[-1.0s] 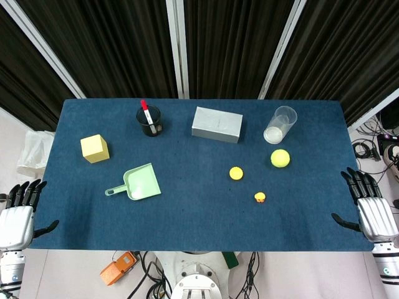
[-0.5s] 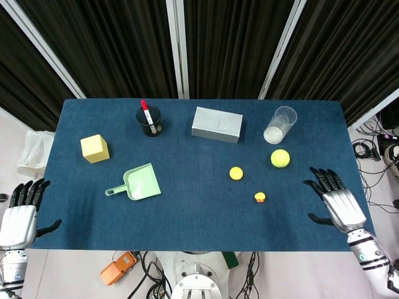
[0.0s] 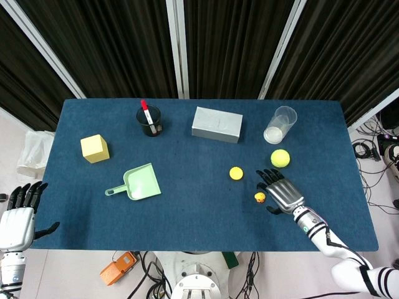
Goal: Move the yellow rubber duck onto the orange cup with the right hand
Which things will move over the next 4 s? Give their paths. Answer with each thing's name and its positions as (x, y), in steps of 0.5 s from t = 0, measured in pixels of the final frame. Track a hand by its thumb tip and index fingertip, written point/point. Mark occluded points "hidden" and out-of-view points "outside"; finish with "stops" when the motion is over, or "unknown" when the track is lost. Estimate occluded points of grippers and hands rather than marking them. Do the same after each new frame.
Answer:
yellow rubber duck: (260, 197) (260, 197) (260, 197) (259, 196) (253, 185) (241, 172) (237, 172) stops
right robot hand: (267, 207)/(257, 188) (267, 203)/(259, 189) (264, 201)/(259, 191) (261, 199)/(256, 189) (255, 190)/(251, 179) (243, 178)/(239, 167) (240, 176)/(235, 165) (261, 175)/(258, 154) (291, 173)/(291, 138)

